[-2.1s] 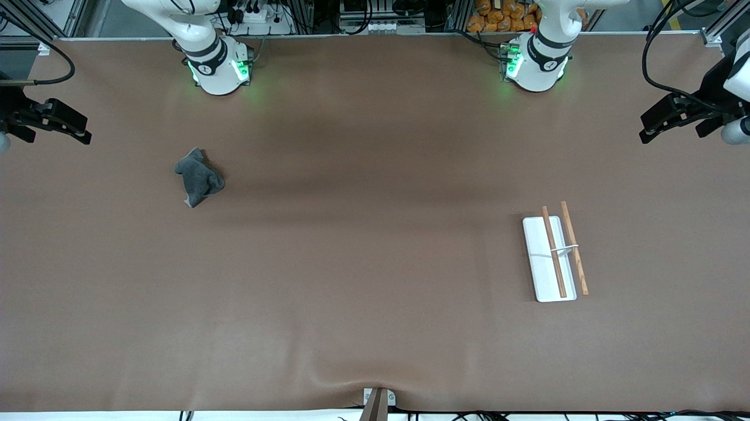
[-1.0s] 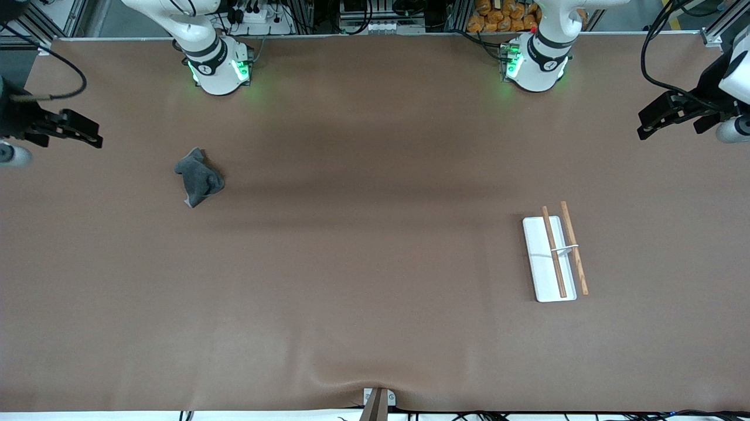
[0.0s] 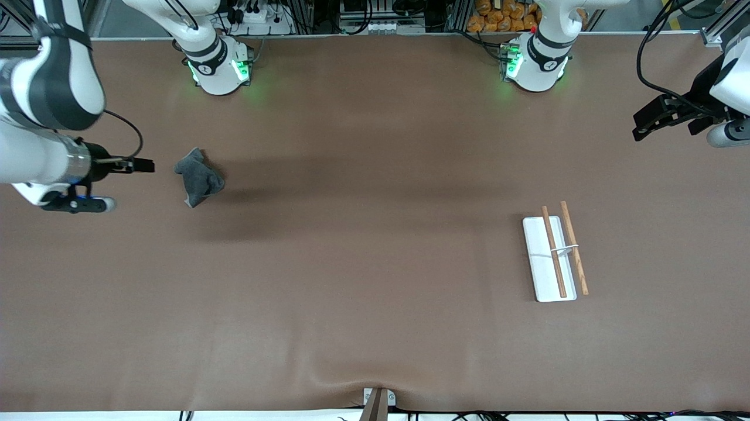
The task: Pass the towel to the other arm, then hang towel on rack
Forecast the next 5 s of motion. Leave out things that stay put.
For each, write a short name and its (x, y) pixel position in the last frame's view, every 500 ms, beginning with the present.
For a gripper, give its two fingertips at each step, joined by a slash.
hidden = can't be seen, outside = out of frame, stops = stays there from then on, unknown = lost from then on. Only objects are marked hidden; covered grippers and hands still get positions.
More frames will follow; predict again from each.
grey and purple towel: (199, 178) (199, 178) (199, 178) (199, 178) (201, 178) (203, 176) (208, 169) (234, 165) (280, 166) (318, 173) (357, 180)
robot's left gripper: (637, 137)/(687, 131) (636, 136)/(687, 130) (636, 134)/(687, 128) (636, 132)/(687, 125) (635, 131)/(686, 125) (635, 131)/(685, 125) (634, 132)/(684, 125) (634, 132)/(685, 126) (634, 133)/(684, 126) (612, 139)/(661, 136) (552, 165)/(596, 159)
robot's right gripper: (114, 166)/(152, 167) (151, 172)/(183, 173) (156, 173)/(182, 174) (170, 175)/(189, 177) (183, 175)/(196, 176) (193, 172)/(193, 172) (194, 169)/(194, 170) (217, 164)/(218, 164) (268, 160)/(268, 160) (296, 154)/(297, 155) (341, 155)/(341, 156)

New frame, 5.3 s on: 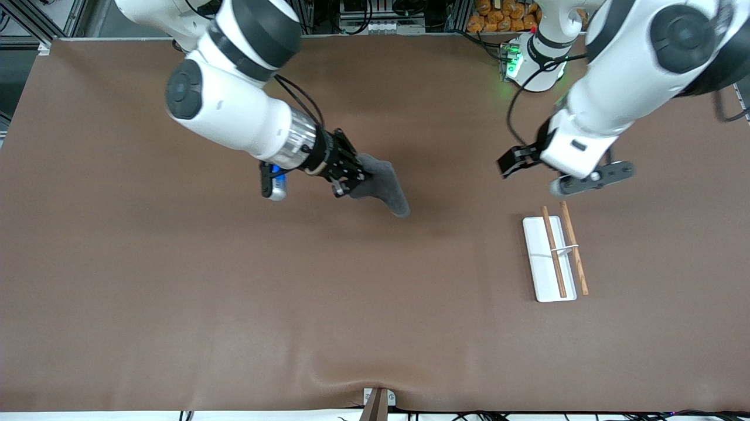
grey and purple towel: (380, 184) (400, 190) (417, 197) (423, 202) (425, 202) (425, 202) (424, 200) (439, 212) (467, 238) (494, 246) (521, 248)
robot's left gripper: (504, 174)/(544, 164) (466, 203)/(498, 188) (457, 233)/(479, 214) (444, 244)/(457, 226) (440, 243)/(450, 227) (438, 242)/(446, 227) (433, 236)/(440, 225) (438, 229)/(439, 229) (477, 228)/(478, 227) (503, 228)/(503, 228) (520, 233)/(521, 233)
robot's right gripper: (368, 175)/(368, 176) (393, 182)/(393, 183) (406, 188)/(406, 189) (412, 194)/(412, 195) (416, 195)/(416, 197) (416, 196)/(416, 197) (416, 196)/(416, 197) (416, 196)/(416, 197) (415, 192)/(414, 204) (403, 175)/(402, 215) (348, 164)/(358, 204)

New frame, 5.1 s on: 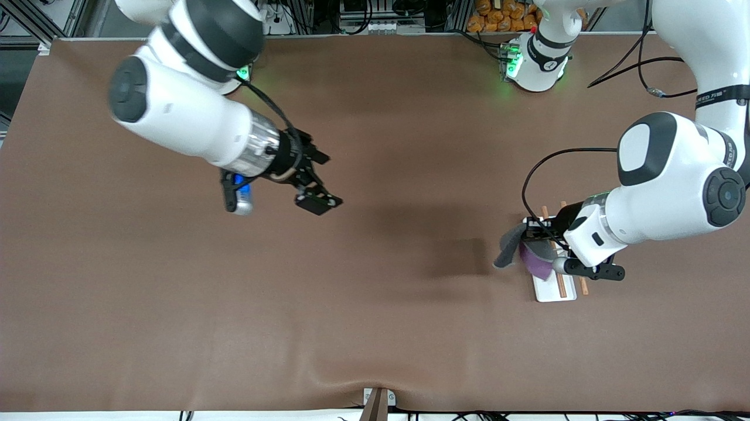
grey and purple towel: (529, 249) (534, 250) (539, 251) (552, 253) (561, 254) (565, 254) (566, 254) (559, 254) stops
robot's left gripper: (525, 235)/(526, 235) (546, 242)/(547, 242) (549, 243)/(550, 243) (578, 243)/(579, 244) (590, 240)/(591, 241) (604, 238)/(605, 239) (605, 238)/(606, 238) (604, 236)/(618, 240) (625, 236)/(657, 245) (665, 227)/(707, 238) (676, 201)/(722, 206)
robot's right gripper: (327, 162)/(339, 202) (250, 164)/(274, 196) (146, 177)/(185, 188) (64, 182)/(110, 181) (68, 156)/(114, 155) (75, 158)/(120, 158) (53, 157)/(99, 158) stops

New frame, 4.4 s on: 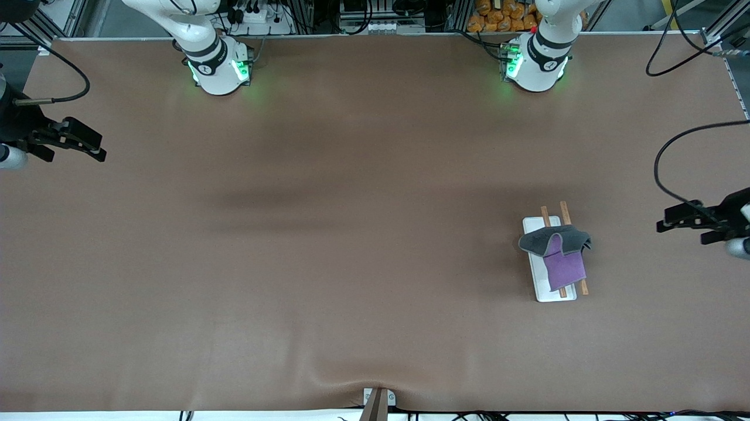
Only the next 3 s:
robot's left gripper: (659, 229)/(699, 240) (673, 204)/(719, 211) (692, 181)/(743, 179) (677, 171)/(732, 165) (654, 169)/(706, 160) (637, 147)/(687, 139) (629, 137)/(678, 129)

